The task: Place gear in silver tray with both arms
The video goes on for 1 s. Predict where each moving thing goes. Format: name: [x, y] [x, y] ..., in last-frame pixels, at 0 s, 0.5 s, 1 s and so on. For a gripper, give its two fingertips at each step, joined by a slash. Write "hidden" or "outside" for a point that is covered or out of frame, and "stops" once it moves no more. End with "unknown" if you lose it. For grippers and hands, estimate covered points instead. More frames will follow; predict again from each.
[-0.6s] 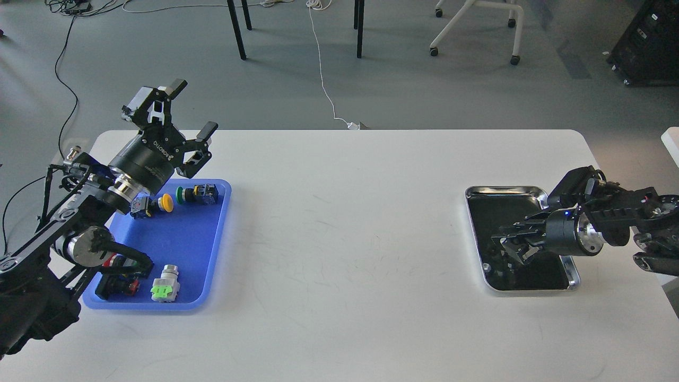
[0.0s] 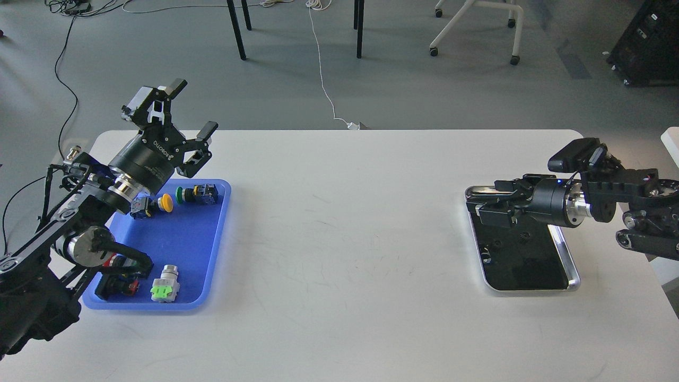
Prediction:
robot's right gripper: [470, 210]/[496, 190] [476, 79]/[481, 112] unknown

